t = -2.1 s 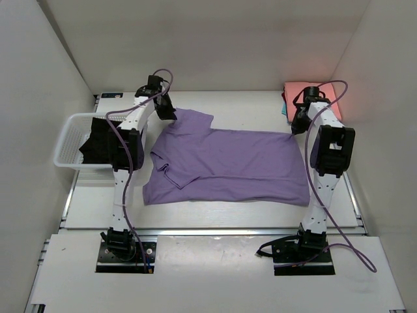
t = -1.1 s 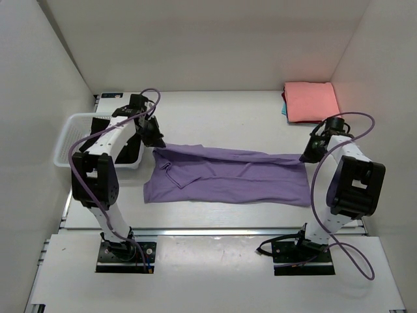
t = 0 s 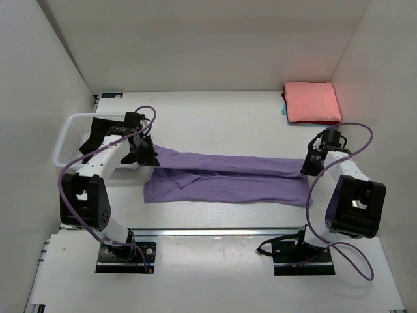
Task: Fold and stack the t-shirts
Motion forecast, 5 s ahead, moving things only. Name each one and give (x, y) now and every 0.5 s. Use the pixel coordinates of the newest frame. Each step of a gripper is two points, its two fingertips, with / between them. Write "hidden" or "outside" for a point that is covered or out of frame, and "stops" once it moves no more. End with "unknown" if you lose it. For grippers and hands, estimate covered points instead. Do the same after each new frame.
purple t-shirt: (225, 178) (225, 178) (231, 172) (233, 164) (222, 164) (218, 162) (218, 161) (218, 161) (218, 163) (219, 164) (217, 148)
robot's left gripper: (158, 164)/(158, 164) (160, 161)/(163, 159) (186, 176)/(187, 176) (210, 130)/(210, 130) (217, 123)/(217, 123) (209, 107)/(210, 107) (195, 134)/(202, 134) (189, 212)/(199, 212) (201, 222)/(201, 222) (194, 218)/(194, 218) (197, 171)/(197, 171)
robot's right gripper: (302, 172)/(305, 173) (304, 165)/(311, 168) (288, 167)/(289, 167) (271, 181)/(272, 182) (236, 204)/(237, 204) (235, 201)/(236, 201) (254, 193)/(261, 192) (245, 220)/(255, 222) (242, 226)/(243, 226) (244, 229)/(246, 229) (241, 177)/(242, 177)

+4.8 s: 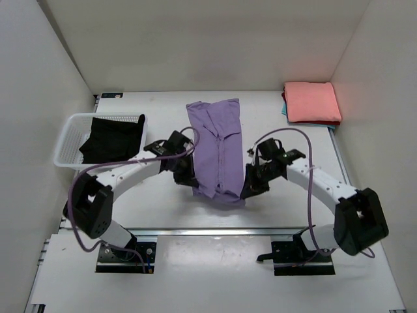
purple t-shirt: (218, 152) (217, 144) (217, 143) (217, 143) (217, 146) (214, 171) (212, 161) (212, 143) stops
robot's left gripper: (197, 185)/(197, 185) (195, 146)/(199, 144) (183, 165)/(192, 162) (190, 177)/(200, 174) (199, 182)/(199, 182) (192, 211)/(192, 211) (188, 183)/(188, 183) (182, 120)/(190, 114) (182, 131)/(191, 125) (178, 138)/(186, 132) (174, 148)/(182, 141)
robot's right gripper: (241, 197)/(242, 198) (237, 149)/(241, 150) (247, 160)/(254, 162) (236, 183)/(245, 187) (238, 187)/(240, 188) (242, 217)/(243, 217) (239, 187)/(240, 187) (232, 108)/(239, 111) (256, 123)/(268, 124) (246, 138)/(261, 142) (224, 137)/(238, 141)

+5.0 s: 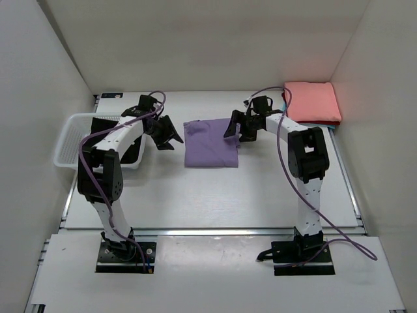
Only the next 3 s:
purple t-shirt: (212, 143) (207, 145) (250, 122) (288, 105) (314, 98) stops
robot's left gripper: (174, 148)/(182, 141) (172, 147)/(180, 140) (179, 171)/(188, 165) (179, 199)/(189, 195) (178, 203)/(188, 200) (173, 190)/(192, 185) (165, 143)/(183, 137)
robot's right gripper: (224, 137)/(238, 141) (222, 143)/(226, 143) (253, 117)/(255, 117) (302, 89)/(304, 88) (334, 87)/(337, 87) (325, 73)/(348, 71) (299, 114)/(327, 113)

